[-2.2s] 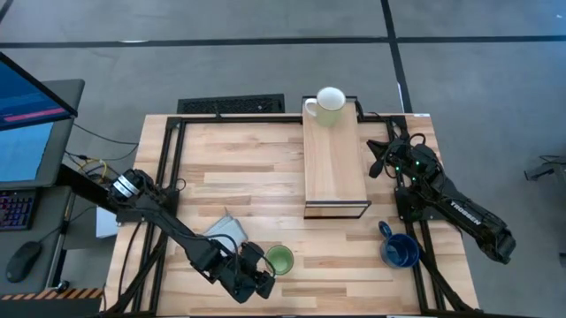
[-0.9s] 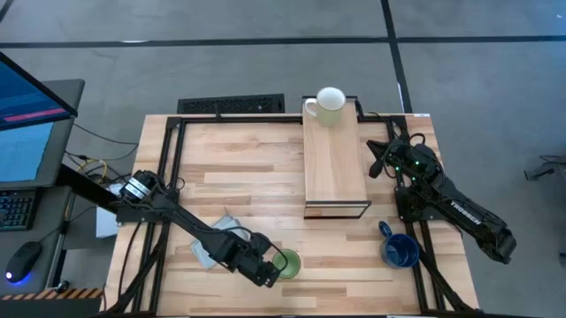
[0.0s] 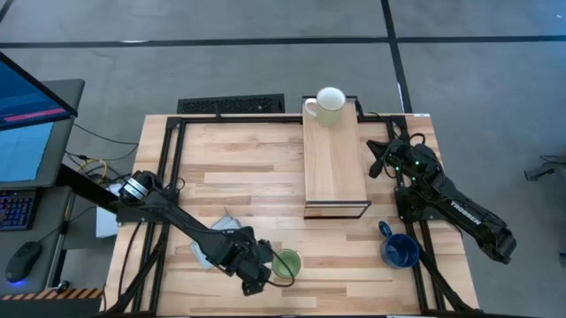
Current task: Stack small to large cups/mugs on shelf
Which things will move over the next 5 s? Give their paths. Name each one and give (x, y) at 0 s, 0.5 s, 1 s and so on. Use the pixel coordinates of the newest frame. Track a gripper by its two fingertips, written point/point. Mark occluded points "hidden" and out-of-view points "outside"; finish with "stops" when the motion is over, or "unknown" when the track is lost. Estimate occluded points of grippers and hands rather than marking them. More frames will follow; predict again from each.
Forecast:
robot's left gripper: (259, 254)/(262, 270) (261, 251)/(263, 267) (265, 250)/(265, 265) (269, 251)/(269, 267) (271, 253)/(271, 268) (271, 255)/(271, 270) (272, 254)/(272, 268) (272, 258)/(272, 265) stops

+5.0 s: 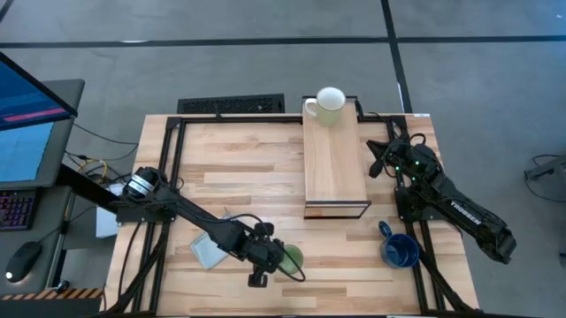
green mug with white handle: (287, 259) (291, 257) (288, 242) (284, 203) (290, 161) (301, 142) (320, 135) (327, 131) stops
robot's left gripper: (274, 258)/(274, 262) (277, 257)/(277, 260) (276, 238)/(275, 241) (271, 204)/(271, 207) (277, 157)/(277, 160) (286, 143)/(286, 147) (307, 134)/(307, 137) (312, 134)/(313, 137) stops

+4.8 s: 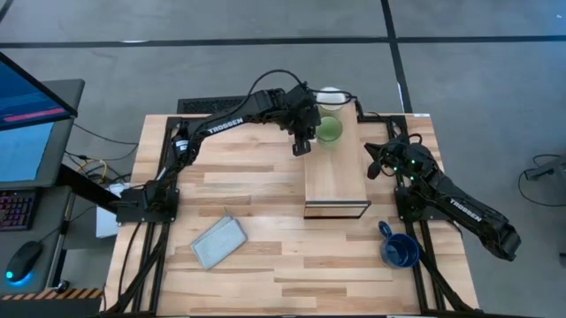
robot's left gripper: (313, 133)/(313, 138) (317, 131)/(317, 135) (316, 128)/(316, 132) (316, 127)/(317, 131) (315, 128)/(315, 132) (314, 124)/(315, 134) (313, 116)/(315, 126) (314, 120)/(316, 130) (315, 120)/(316, 130) (314, 118)/(316, 132) (309, 113)/(312, 129)

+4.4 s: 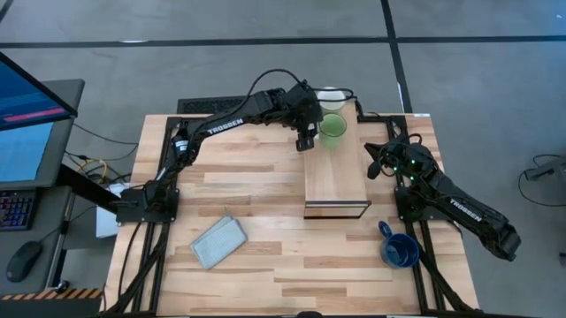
robot's left gripper: (315, 120)/(316, 132) (311, 113)/(314, 129) (307, 114)/(309, 131) (300, 110)/(303, 129) (294, 121)/(295, 143) (252, 126)/(257, 145) (209, 127)/(221, 141) (203, 140)/(214, 151) (196, 139)/(209, 148) stops
robot's right gripper: (365, 146)/(367, 144) (365, 146)/(367, 144) (365, 146)/(367, 144) (365, 146)/(367, 144) (369, 141)/(371, 139) (371, 139)/(373, 137) (371, 139)/(373, 137) (371, 139)/(373, 137) (371, 139)/(373, 137) (382, 137)/(383, 134) (389, 164)/(390, 162)

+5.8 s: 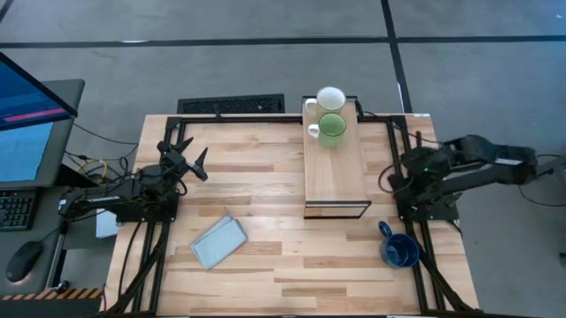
robot's right gripper: (392, 196)/(395, 196) (384, 223)/(387, 223) (395, 241)/(398, 240) (412, 247)/(416, 247) (414, 247)/(418, 247) (415, 249)/(419, 248) (411, 252)/(415, 250) (400, 255)/(403, 253) (402, 255)/(405, 253) (405, 256)/(411, 253) (409, 250)/(422, 245)

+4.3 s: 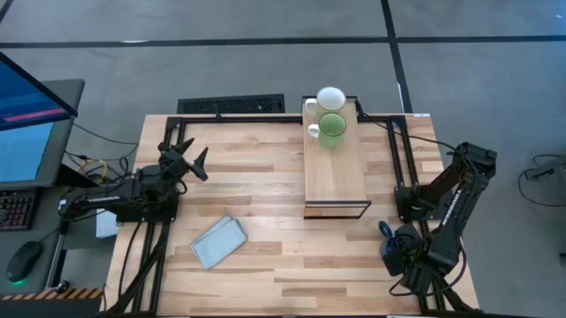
large blue mug: (399, 249) (399, 249) (399, 249) (398, 249) (396, 251) (393, 253) (388, 253) (384, 253) (370, 232) (351, 198) (335, 171)
robot's right gripper: (406, 256)/(410, 254) (407, 251)/(420, 246) (406, 254)/(419, 249) (406, 251)/(417, 247) (408, 252)/(410, 251) (406, 251)/(408, 250) (405, 245)/(407, 244) (399, 242)/(400, 241) (378, 228)/(379, 227) (356, 195)/(357, 193) (352, 151)/(352, 150)

